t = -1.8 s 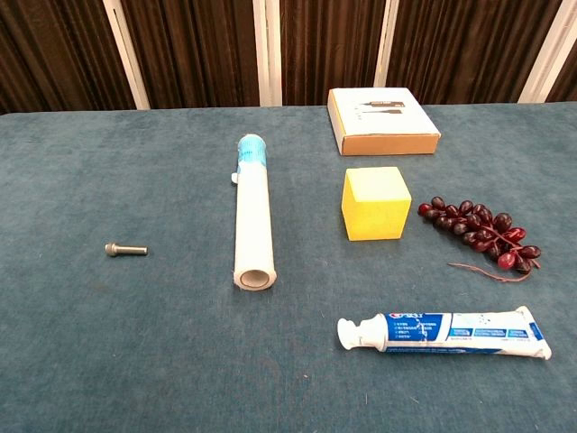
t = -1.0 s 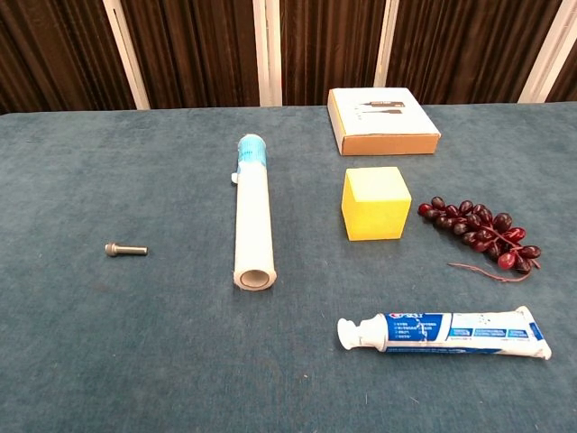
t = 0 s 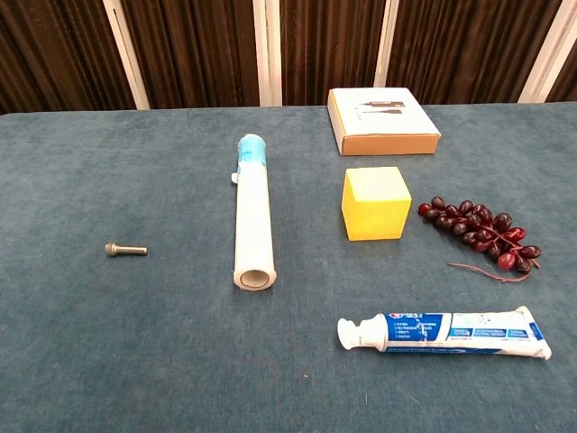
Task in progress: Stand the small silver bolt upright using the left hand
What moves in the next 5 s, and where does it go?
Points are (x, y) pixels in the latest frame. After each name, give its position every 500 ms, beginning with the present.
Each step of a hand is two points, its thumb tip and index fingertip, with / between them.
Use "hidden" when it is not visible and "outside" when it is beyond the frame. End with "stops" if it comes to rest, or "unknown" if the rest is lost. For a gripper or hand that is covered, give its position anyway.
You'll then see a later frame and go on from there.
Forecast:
small silver bolt: (126, 250) (126, 250) (126, 250) (126, 250) (126, 250) (126, 250) (125, 251) (125, 252) (126, 250) (128, 242) (137, 226)
left robot hand: outside outside (80, 241)/(105, 201) (118, 254)/(136, 223) (137, 261)/(150, 234) (142, 265)/(151, 244) (140, 261)/(145, 249) (139, 261)/(143, 250) (141, 257)/(143, 246) (140, 247)/(143, 237) (145, 229)/(148, 219)

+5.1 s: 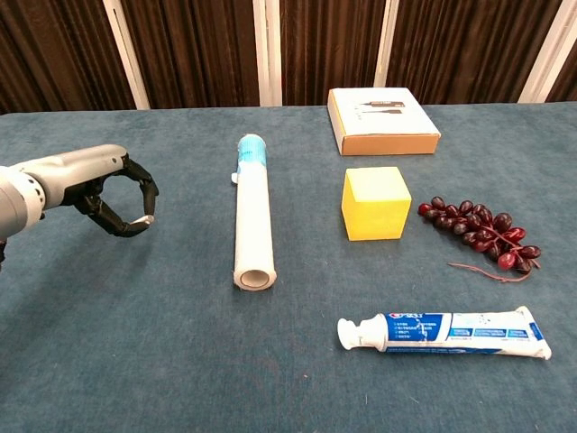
small silver bolt: (139, 223) (151, 216) (142, 226) (136, 231) (129, 239) (119, 250) (108, 257) (98, 258) stops
left robot hand: (147, 225)/(150, 215) (155, 211)/(156, 200) (143, 221)/(144, 210) (135, 228)/(137, 216) (128, 236)/(130, 225) (118, 247)/(121, 236) (106, 254)/(109, 241) (95, 261)/(107, 242) (77, 256)/(104, 212) outside outside

